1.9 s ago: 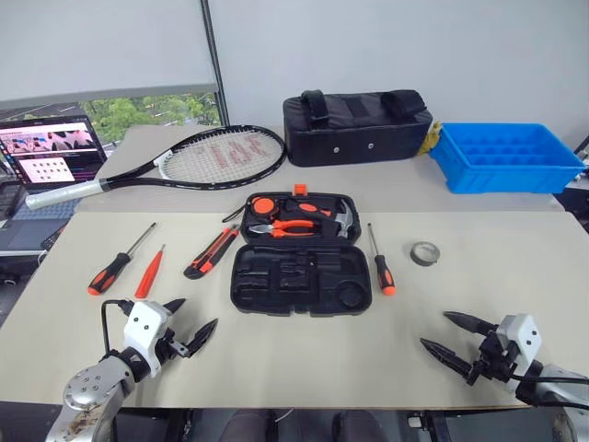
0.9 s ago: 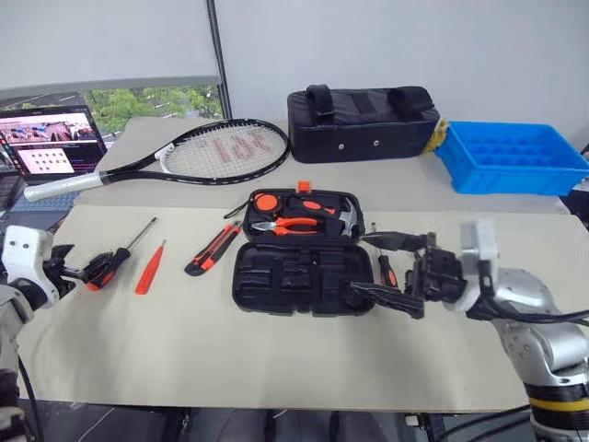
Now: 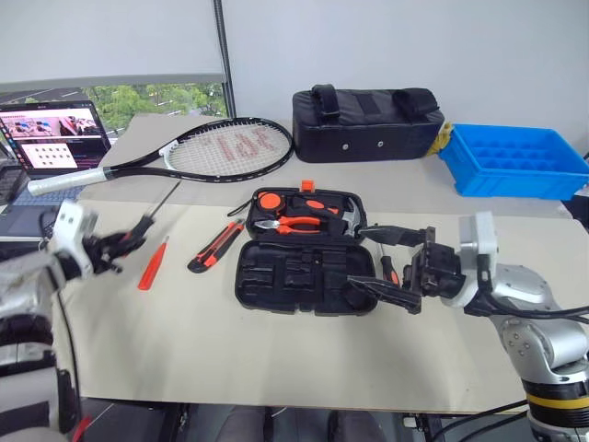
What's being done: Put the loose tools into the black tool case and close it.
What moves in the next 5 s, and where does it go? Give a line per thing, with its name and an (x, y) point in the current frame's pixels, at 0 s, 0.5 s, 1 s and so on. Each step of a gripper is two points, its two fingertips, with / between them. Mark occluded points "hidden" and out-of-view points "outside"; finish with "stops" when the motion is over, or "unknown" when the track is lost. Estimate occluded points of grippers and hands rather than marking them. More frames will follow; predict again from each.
black and orange Phillips screwdriver: (140, 230) (271, 251) (278, 251) (277, 248) (273, 247) (271, 247) (269, 248) (266, 247) stops
black and orange flathead screwdriver: (387, 267) (382, 265) (384, 266) (385, 266) (383, 266) (380, 265) (377, 264) (358, 258) (337, 252) (322, 262) (313, 261)
orange voltage tester pen: (153, 265) (144, 270) (148, 269) (150, 269) (149, 269) (146, 270) (143, 272) (138, 274) stops
orange and black utility knife: (215, 247) (208, 250) (211, 250) (213, 250) (211, 250) (209, 250) (206, 250) (203, 251) stops
black tool case: (306, 253) (300, 254) (303, 254) (303, 251) (301, 250) (298, 250) (295, 250) (292, 249) stops
left gripper: (132, 232)/(146, 239) (273, 249)/(277, 256) (273, 247)/(274, 257) (277, 211)/(280, 238) (283, 184)/(292, 211) (277, 197)/(284, 219) (271, 210)/(277, 227) (252, 224)/(256, 259) (238, 235)/(241, 277) (227, 248)/(232, 296) (224, 252)/(231, 299)
right gripper: (357, 231)/(346, 278) (398, 249)/(380, 285) (409, 255)/(390, 292) (411, 257)/(391, 295) (409, 257)/(387, 291) (409, 256)/(384, 280) (410, 255)/(381, 270) (384, 251)/(364, 262) (355, 246)/(345, 260) (329, 255)/(327, 268) (333, 208)/(328, 250)

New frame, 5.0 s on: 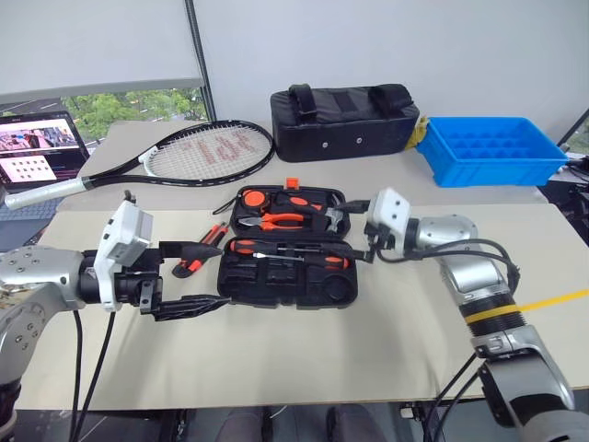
orange voltage tester pen: (136, 274) (135, 274) (137, 274) (138, 272) (154, 241) (178, 191) (260, 250) (267, 261) (262, 263) stops
left gripper: (224, 252)/(231, 299) (222, 248)/(229, 295) (193, 243)/(211, 282) (127, 262)/(160, 275) (136, 244)/(163, 250) (168, 199)/(182, 204) (248, 245)/(251, 261) (255, 256)/(257, 269) (253, 259)/(253, 270) (257, 253)/(255, 268) (261, 260)/(260, 269)
right gripper: (333, 208)/(328, 250) (307, 246)/(305, 257) (302, 242)/(300, 247) (325, 216)/(318, 246) (335, 214)/(327, 255) (340, 214)/(331, 257) (365, 224)/(351, 265) stops

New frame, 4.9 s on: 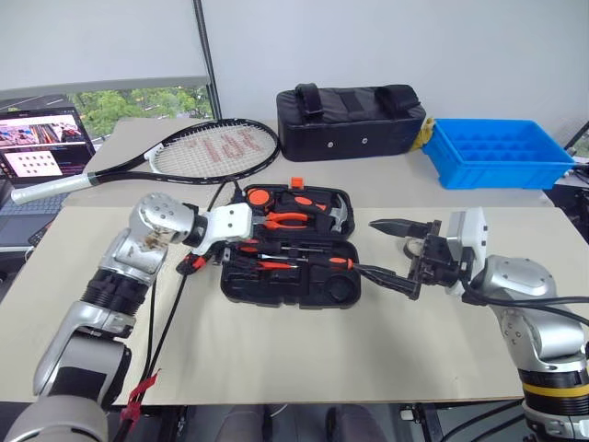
orange and black utility knife: (204, 250) (207, 249) (209, 247) (208, 246) (214, 249) (209, 244) (273, 253) (272, 274) (274, 279) (278, 280) (280, 279)
left gripper: (259, 260)/(258, 269) (272, 263)/(271, 269) (279, 265)/(279, 270) (211, 236)/(228, 251) (199, 250)/(229, 270) (202, 244)/(220, 252) (267, 251)/(269, 268) (261, 272)/(259, 285) (285, 251)/(288, 260) (297, 260)/(299, 267) (299, 271)/(299, 276)
right gripper: (369, 224)/(352, 265) (367, 225)/(350, 267) (365, 226)/(348, 268) (364, 228)/(347, 269) (363, 226)/(348, 267) (363, 227)/(347, 269) (363, 232)/(350, 274) (367, 232)/(352, 274) (367, 232)/(352, 274) (369, 235)/(353, 277) (370, 238)/(354, 279)

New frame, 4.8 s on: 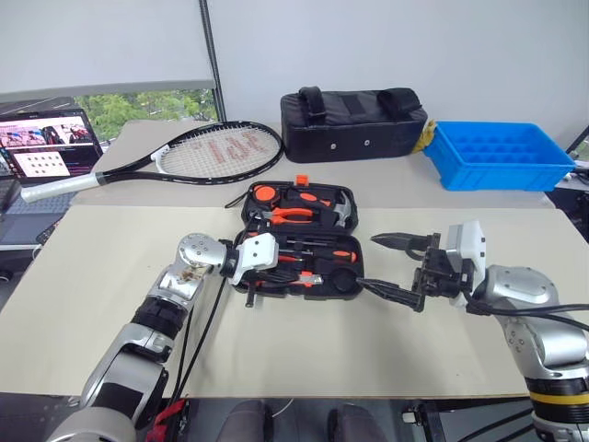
roll of electrical tape: (420, 250) (420, 250) (420, 250) (419, 250) (415, 249) (418, 249) (423, 250) (401, 250) (378, 250) (356, 260) (345, 277)
left gripper: (299, 273)/(299, 278) (298, 268)/(299, 273) (298, 266)/(299, 271) (301, 270)/(301, 275) (299, 273)/(299, 278) (289, 251)/(292, 274) (274, 224)/(281, 270) (274, 232)/(278, 280) (273, 239)/(276, 290) (267, 249)/(267, 300) (258, 250)/(259, 298)
right gripper: (370, 239)/(354, 279) (369, 238)/(354, 279) (369, 238)/(354, 279) (369, 238)/(355, 280) (374, 237)/(360, 276) (393, 236)/(376, 267) (416, 240)/(395, 262) (396, 246)/(381, 263) (376, 252)/(367, 264) (354, 266)/(351, 275) (343, 282)/(343, 292)

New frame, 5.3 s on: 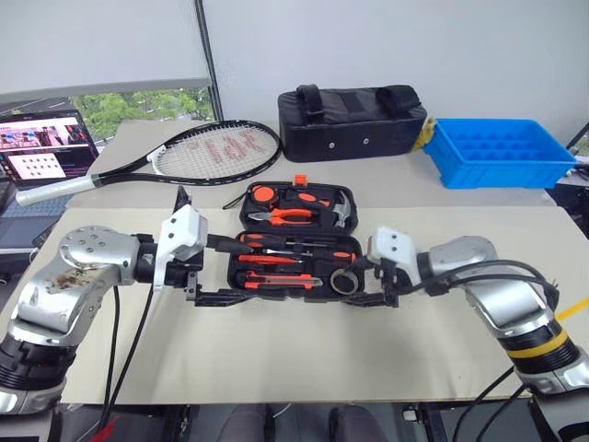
black and orange Phillips screwdriver: (272, 241) (268, 242) (261, 243) (259, 243) (259, 246) (258, 251) (258, 252) (259, 246) hidden hidden hidden
black and orange flathead screwdriver: (320, 255) (316, 255) (310, 255) (308, 254) (309, 255) (310, 257) (311, 258) (309, 255) hidden hidden hidden
orange voltage tester pen: (268, 260) (264, 260) (257, 261) (255, 262) (256, 266) (256, 270) (257, 272) (256, 265) hidden hidden hidden
orange and black utility knife: (277, 282) (273, 282) (267, 283) (265, 284) (268, 287) (270, 291) (271, 292) (269, 286) hidden hidden hidden
roll of electrical tape: (344, 282) (340, 282) (335, 281) (332, 280) (336, 281) (338, 282) (339, 283) (337, 279) hidden hidden hidden
black tool case: (297, 243) (292, 242) (287, 242) (284, 242) (285, 244) (284, 247) (285, 247) (285, 233) (287, 242) (288, 254) (290, 263)
left gripper: (254, 250)/(255, 296) (260, 218)/(247, 232) (258, 208)/(239, 212) (254, 208)/(236, 213) (252, 209)/(234, 213) (236, 212)/(231, 219) (225, 211)/(225, 219) (221, 197)/(224, 203) (205, 206)/(210, 221) (186, 220)/(193, 244) (145, 198)/(172, 226)
right gripper: (344, 270)/(340, 299) (332, 223)/(342, 232) (338, 205)/(346, 209) (336, 207)/(343, 211) (333, 211)/(339, 213) (331, 212)/(338, 214) (332, 211)/(338, 215) (343, 202)/(343, 208) (361, 223)/(357, 238) (380, 249)/(372, 273) (371, 290)/(366, 324)

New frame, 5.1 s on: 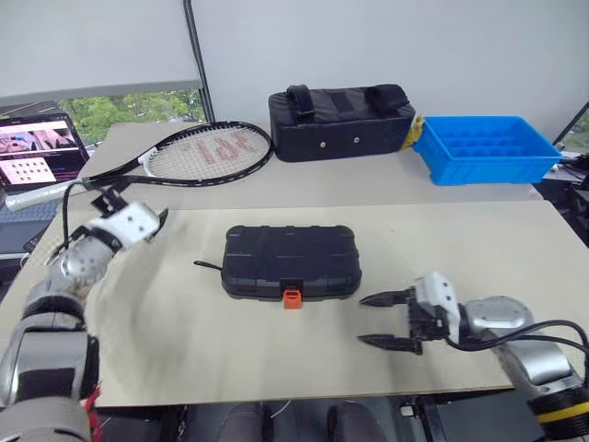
black tool case: (291, 262) (285, 240) (290, 233) stops
left gripper: (131, 181)/(168, 209) (231, 167)/(251, 201) (279, 199)/(291, 232) (289, 202)/(300, 236) (291, 202)/(303, 237) (291, 202)/(303, 237) (291, 202)/(303, 237) (291, 202)/(303, 237) (286, 202)/(298, 236) (281, 203)/(292, 236) (275, 203)/(286, 236)
right gripper: (359, 301)/(357, 337) (327, 256)/(312, 281) (338, 241)/(317, 260) (321, 257)/(302, 270) (311, 263)/(303, 267) (312, 263)/(305, 267) (310, 261)/(303, 265) (308, 259)/(300, 262) (315, 262)/(307, 267) (329, 265)/(322, 269) (342, 267)/(337, 271)

